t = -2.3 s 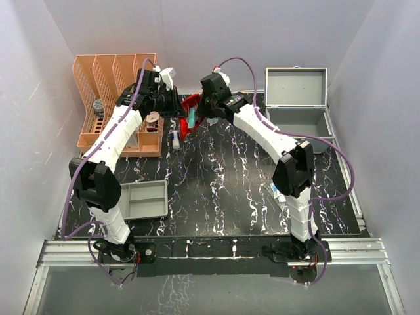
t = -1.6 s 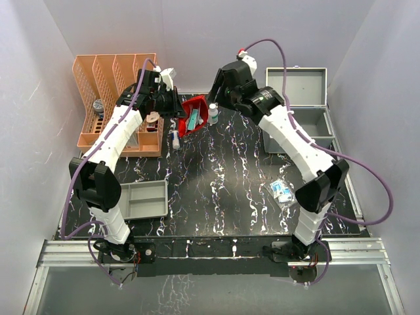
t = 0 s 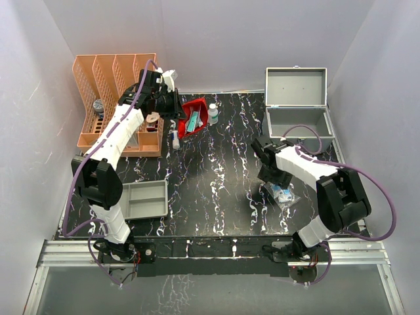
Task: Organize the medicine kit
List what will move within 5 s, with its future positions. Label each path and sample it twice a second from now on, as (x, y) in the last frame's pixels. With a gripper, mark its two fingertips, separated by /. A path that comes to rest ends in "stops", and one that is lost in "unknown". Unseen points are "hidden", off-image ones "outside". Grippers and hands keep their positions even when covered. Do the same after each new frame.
clear bag of blue and white packets: (281, 193) (265, 185) (250, 177) (237, 168) (228, 133) (212, 109) (198, 112) (194, 117) (193, 118) (194, 117) (197, 118)
robot's right gripper: (269, 182)/(283, 188) (275, 188)/(279, 190) (255, 172)/(257, 172) (233, 166)/(235, 166) (222, 132)/(223, 133) (206, 100)/(206, 101) (198, 107)/(198, 108) (194, 115)/(194, 116) (192, 110)/(192, 111) (193, 109)/(193, 110) (194, 108)/(194, 109)

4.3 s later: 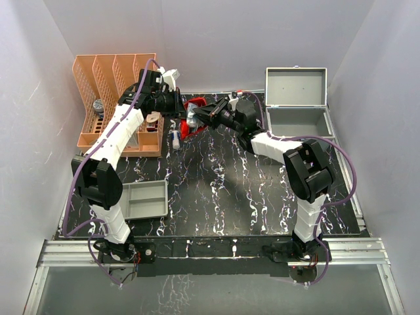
red first aid pouch: (194, 117) (196, 119) (198, 121) (200, 122) (201, 121) (202, 121) (202, 121) (201, 122) (200, 123) (204, 123) (206, 129)
clear bag of blue and white packets: (193, 116) (196, 117) (199, 118) (201, 120) (203, 122) (205, 123) (205, 124) (205, 124) (205, 125) (207, 124) (207, 131)
flat teal packet: hidden hidden (203, 123) (204, 123) (206, 125) (207, 126) (207, 126) (207, 127) (206, 127) (210, 126) (211, 133)
robot's left gripper: (189, 117)/(190, 117) (192, 117)/(193, 117) (194, 117)/(195, 117) (195, 117)/(195, 117) (196, 118)/(197, 118) (197, 118)/(198, 118) (198, 119)/(199, 119) (198, 119)/(199, 119) (198, 119)/(198, 119) (200, 122)/(200, 122) (202, 126)/(202, 127)
robot's right gripper: (192, 110)/(192, 111) (195, 108)/(195, 109) (195, 103)/(199, 107) (207, 112)/(214, 117) (207, 107)/(214, 112) (200, 118)/(205, 120) (205, 122)/(210, 125) (204, 122)/(205, 122) (202, 119)/(206, 121) (232, 85)/(244, 88) (223, 127)/(242, 116)

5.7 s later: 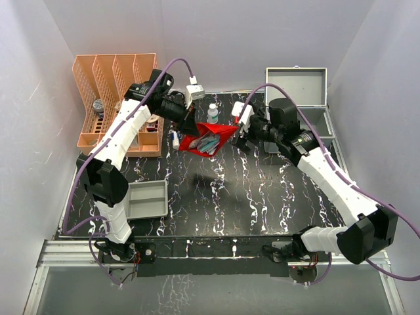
red first aid pouch: (207, 138) (207, 139) (206, 140) (206, 140) (213, 134) (217, 120) (220, 100) (222, 80) stops
clear bag of blue and white packets: (205, 142) (206, 143) (206, 143) (206, 142) (213, 136) (217, 121) (219, 99) (220, 78) stops
robot's left gripper: (200, 135)/(200, 135) (201, 136)/(202, 136) (203, 135)/(203, 136) (204, 138)/(204, 138) (202, 127)/(209, 137) (191, 110)/(202, 123) (190, 107)/(204, 122) (192, 89)/(204, 105) (198, 88)/(205, 104) (200, 84)/(205, 97) (201, 83)/(205, 94)
robot's right gripper: (229, 142)/(238, 119) (223, 149)/(228, 127) (218, 148)/(222, 125) (219, 138)/(221, 131) (223, 134)/(224, 133) (240, 108)/(241, 107) (235, 85)/(236, 85) (236, 83)/(236, 83) (234, 86)/(235, 86) (234, 87)/(235, 87) (234, 83)/(235, 83)

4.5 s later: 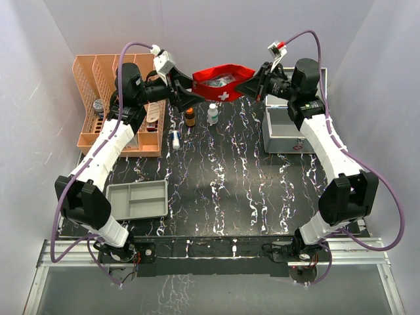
red first aid pouch: (222, 83) (222, 81) (221, 80) (222, 81) (223, 83) (222, 84) (220, 88) (217, 107) (217, 127) (215, 125) (213, 123)
clear bag of blue and white packets: (220, 81) (220, 81) (219, 79) (220, 81) (221, 82) (220, 83) (219, 87) (217, 107) (218, 127) hidden hidden
robot's left gripper: (200, 84)/(205, 97) (201, 83)/(205, 94) (200, 83)/(206, 99) (200, 83)/(206, 96) (202, 84)/(206, 93) (204, 86)/(206, 89) (203, 93)/(203, 93) (198, 103)/(198, 104) (205, 123)/(205, 124) (204, 121)/(205, 122) (205, 119)/(206, 120)
robot's right gripper: (234, 87)/(235, 86) (234, 83)/(235, 82) (234, 80)/(235, 80) (235, 83)/(235, 82) (234, 85)/(234, 85) (233, 86)/(234, 86) (238, 96)/(243, 96) (251, 109)/(268, 95) (224, 126)/(234, 103) (216, 138)/(224, 115) (212, 138)/(222, 116)

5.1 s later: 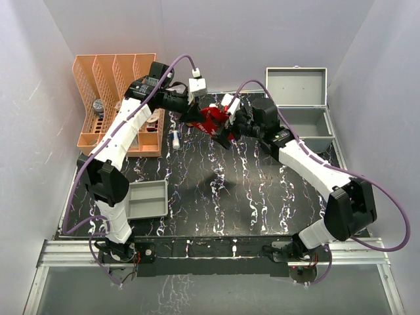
red first aid pouch: (213, 123) (228, 110) (234, 99) (229, 110) (220, 120) (218, 121) (217, 121) (217, 120) (216, 119) (211, 108) (206, 96)
robot's left gripper: (206, 119)/(206, 120) (201, 105)/(206, 125) (191, 89)/(201, 108) (200, 77)/(206, 97) (212, 95)/(213, 113) (210, 108)/(211, 123) (211, 111)/(211, 120) (211, 117)/(211, 120) (212, 117)/(212, 118) (204, 107)/(204, 107) (200, 93)/(201, 94)
robot's right gripper: (211, 137)/(222, 115) (220, 118)/(222, 116) (229, 103)/(230, 102) (228, 112)/(229, 110) (218, 128)/(219, 126) (218, 127)/(219, 126) (215, 129)/(216, 127) (216, 129)/(217, 127) (220, 127)/(222, 124) (240, 99)/(259, 94) (215, 91)/(227, 95)

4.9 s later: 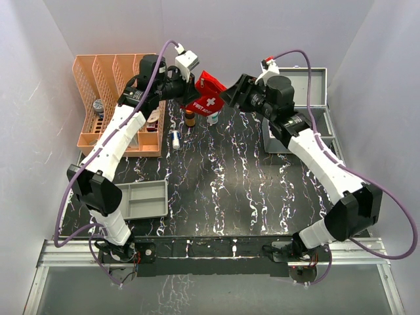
red first aid pouch: (206, 96) (206, 95) (206, 95) (206, 96) (206, 96) (207, 97) (209, 98) (210, 99) (212, 101) (214, 102) (211, 106)
robot's left gripper: (201, 94)/(201, 95) (201, 93)/(202, 93) (201, 93)/(202, 94) (203, 94)/(204, 95) (204, 94)/(204, 95) (204, 95)/(205, 96) (206, 96)/(206, 97) (207, 97)/(207, 97) (208, 100)/(209, 100) (209, 101)/(210, 102) (208, 103)/(209, 104)
robot's right gripper: (220, 94)/(232, 97) (205, 79)/(211, 85) (201, 79)/(206, 84) (198, 82)/(202, 87) (200, 85)/(203, 90) (200, 86)/(204, 90) (202, 84)/(204, 88) (204, 83)/(205, 85) (204, 82)/(206, 84) (205, 82)/(205, 83) (206, 86)/(207, 86)

